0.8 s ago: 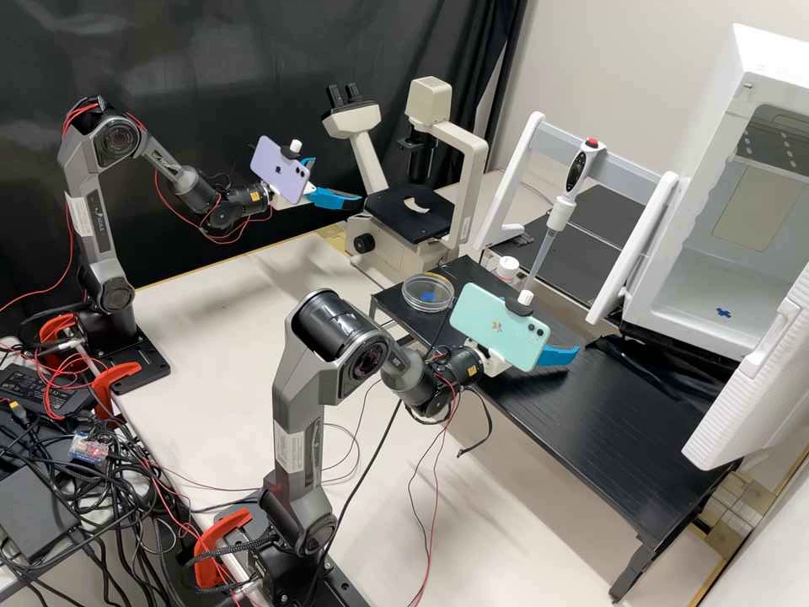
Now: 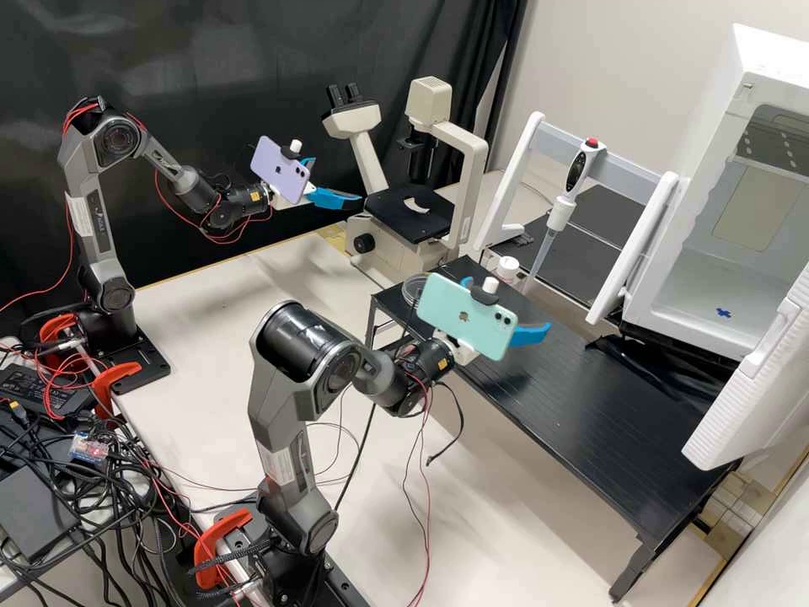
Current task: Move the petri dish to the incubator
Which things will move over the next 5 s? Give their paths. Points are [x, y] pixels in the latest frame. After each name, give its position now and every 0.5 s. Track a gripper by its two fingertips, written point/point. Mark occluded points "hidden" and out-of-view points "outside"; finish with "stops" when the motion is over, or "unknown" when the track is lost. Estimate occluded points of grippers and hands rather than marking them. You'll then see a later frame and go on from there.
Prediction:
clear petri dish: [429, 292] [429, 292] [429, 292] [429, 292] [429, 292] [429, 292] hidden [516, 321] [577, 331] [671, 327] [741, 312]
robot's right gripper: [542, 329]/[479, 289] [479, 289]/[410, 269] [468, 302]/[400, 283] [453, 301]/[407, 287] [453, 301]/[407, 286] [454, 300]/[408, 285] [456, 300]/[410, 286] [511, 317]/[464, 295] [605, 357]/[559, 321] [702, 350]/[652, 309] [780, 328]/[729, 284]

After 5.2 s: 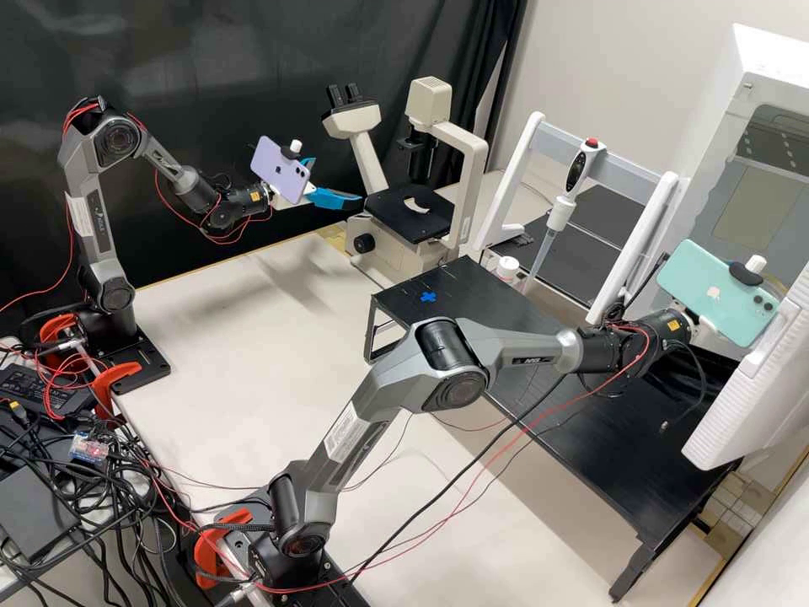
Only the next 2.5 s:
robot's right gripper: [793, 315]/[740, 274] [770, 299]/[718, 265] [758, 331]/[709, 297] [768, 333]/[695, 288] [753, 338]/[683, 289] [751, 345]/[680, 283]

